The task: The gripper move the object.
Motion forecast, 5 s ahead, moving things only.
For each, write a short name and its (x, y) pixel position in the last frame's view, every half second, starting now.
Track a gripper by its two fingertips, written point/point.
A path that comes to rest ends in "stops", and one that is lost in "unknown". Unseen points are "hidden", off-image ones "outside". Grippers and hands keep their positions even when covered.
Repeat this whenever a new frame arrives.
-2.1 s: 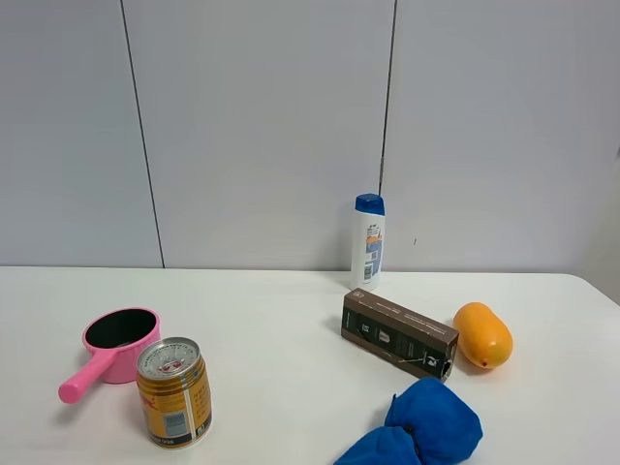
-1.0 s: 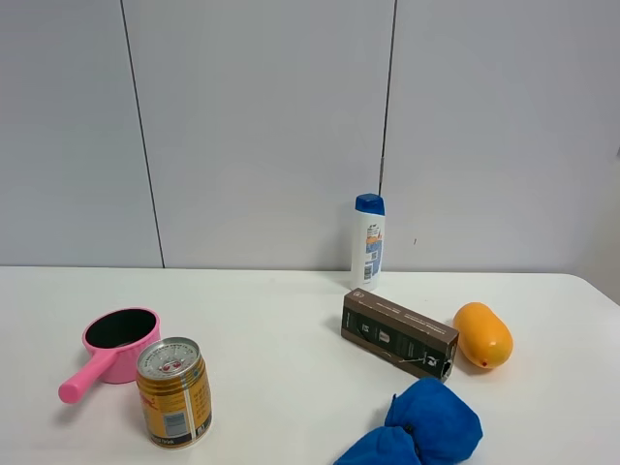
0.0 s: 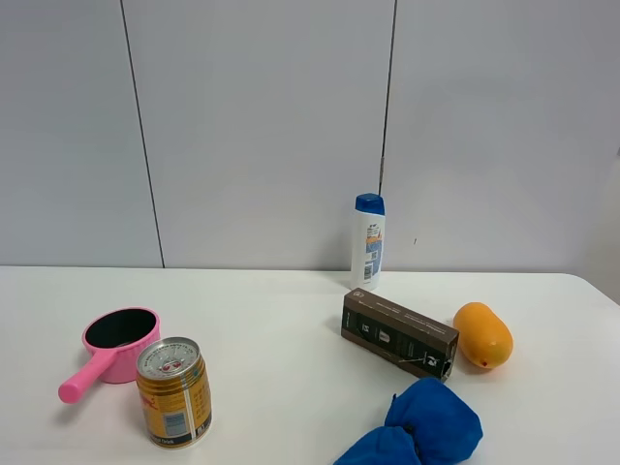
orange mango: (482, 335) (482, 335) (482, 335) (482, 335) (482, 335) (482, 335) (482, 335) (482, 335) (483, 335) (489, 330) (498, 310)
black robot gripper: outside outside (535, 214)/(618, 228) (478, 235)/(564, 247) (457, 271)/(544, 280) (458, 303)/(546, 310) (453, 309)/(538, 317) (450, 322)/(532, 332) (454, 338)/(527, 349) (462, 339)/(522, 348) (468, 324)/(525, 327)

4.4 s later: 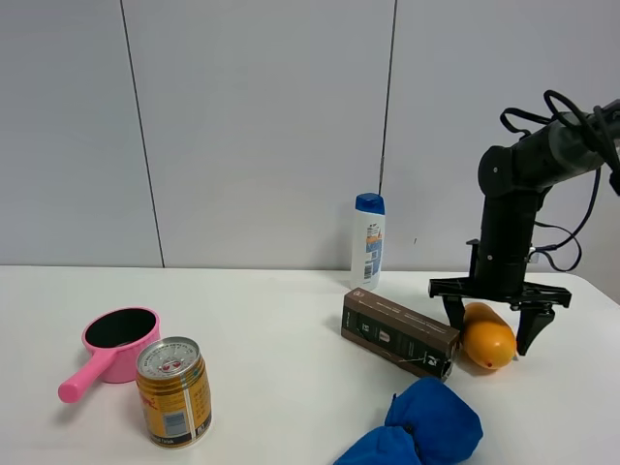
orange mango: (486, 336) (495, 316) (479, 226) (399, 145) (303, 225) (287, 294) (285, 329) (288, 339) (292, 346) (293, 342) (293, 341)
black robot gripper: (460, 344)/(521, 354) (467, 328)/(524, 333) (448, 241)/(505, 240) (370, 165)/(424, 153) (278, 250)/(324, 223) (264, 318)/(307, 287) (263, 353)/(304, 322) (269, 364)/(307, 332) (273, 373)/(313, 337) (267, 373)/(326, 325) (236, 290)/(307, 260)

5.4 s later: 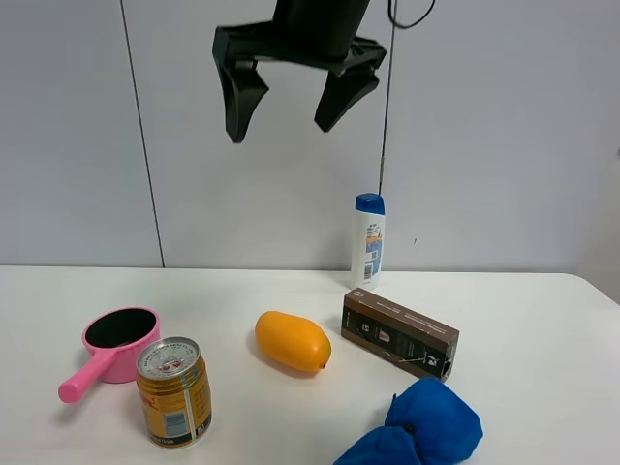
black robot gripper: (237, 141)/(323, 131) (308, 76)/(401, 67) (444, 120)/(522, 104) (589, 185)/(618, 174) outside outside outside outside outside outside outside

